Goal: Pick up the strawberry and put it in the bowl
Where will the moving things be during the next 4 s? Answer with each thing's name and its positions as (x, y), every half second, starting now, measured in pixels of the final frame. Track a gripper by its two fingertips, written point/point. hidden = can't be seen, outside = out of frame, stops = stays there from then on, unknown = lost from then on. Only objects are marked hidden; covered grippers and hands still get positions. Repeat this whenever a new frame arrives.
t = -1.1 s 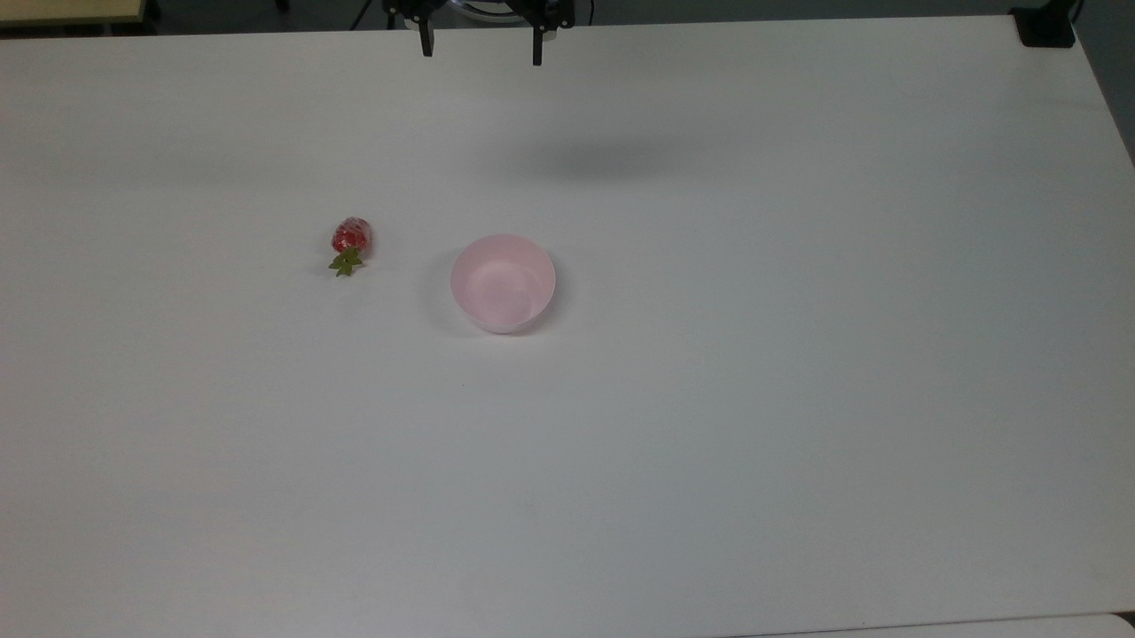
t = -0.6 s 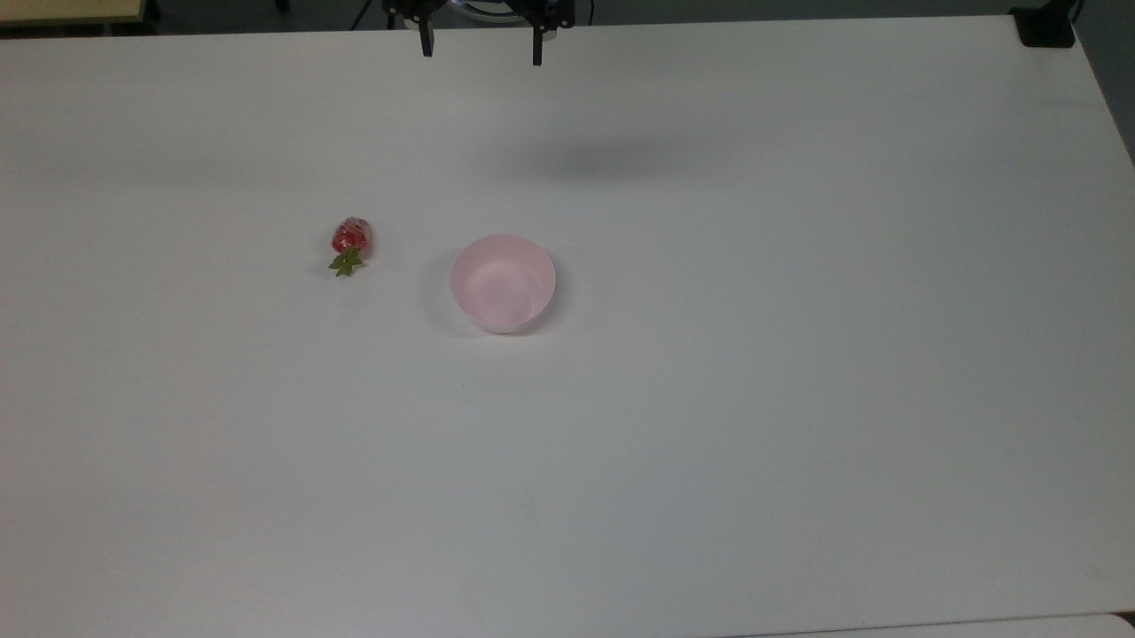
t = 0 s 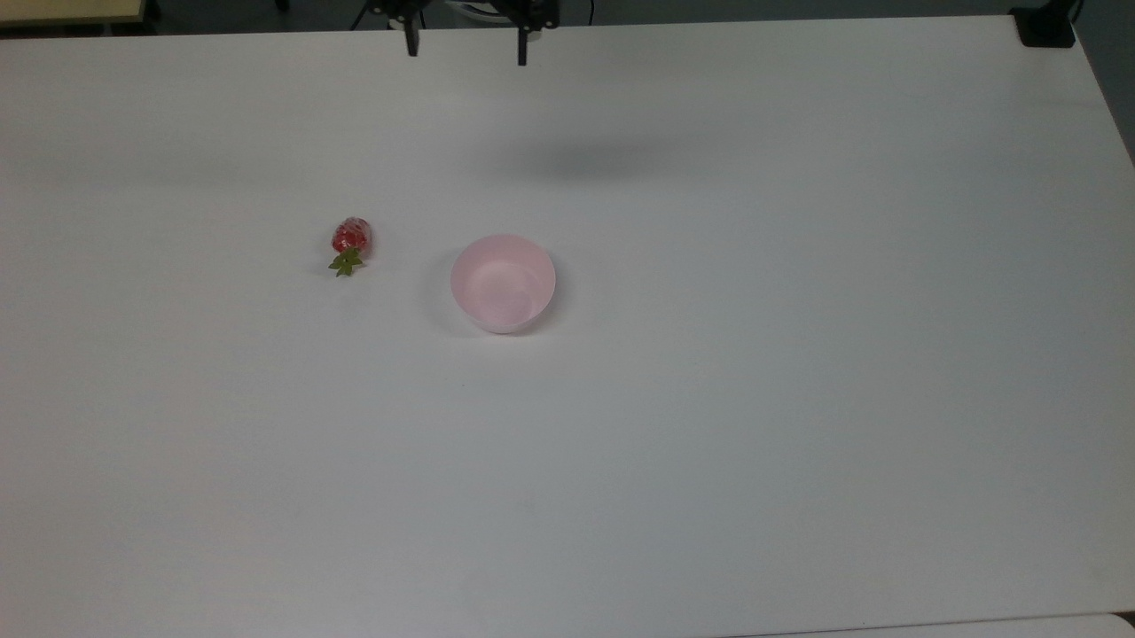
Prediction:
red strawberry with green leaves: (349, 245) (349, 245) (349, 245) (349, 245) (347, 247) (403, 252) (483, 274) (491, 287) (495, 288)
gripper: (415, 54)/(513, 64) (314, 93)/(405, 101) (331, 214)/(403, 233) (343, 240)/(406, 258) (346, 249)/(376, 258) (404, 259)/(437, 266) (480, 282)/(512, 290) (465, 267)/(541, 288) (416, 21)/(506, 47)

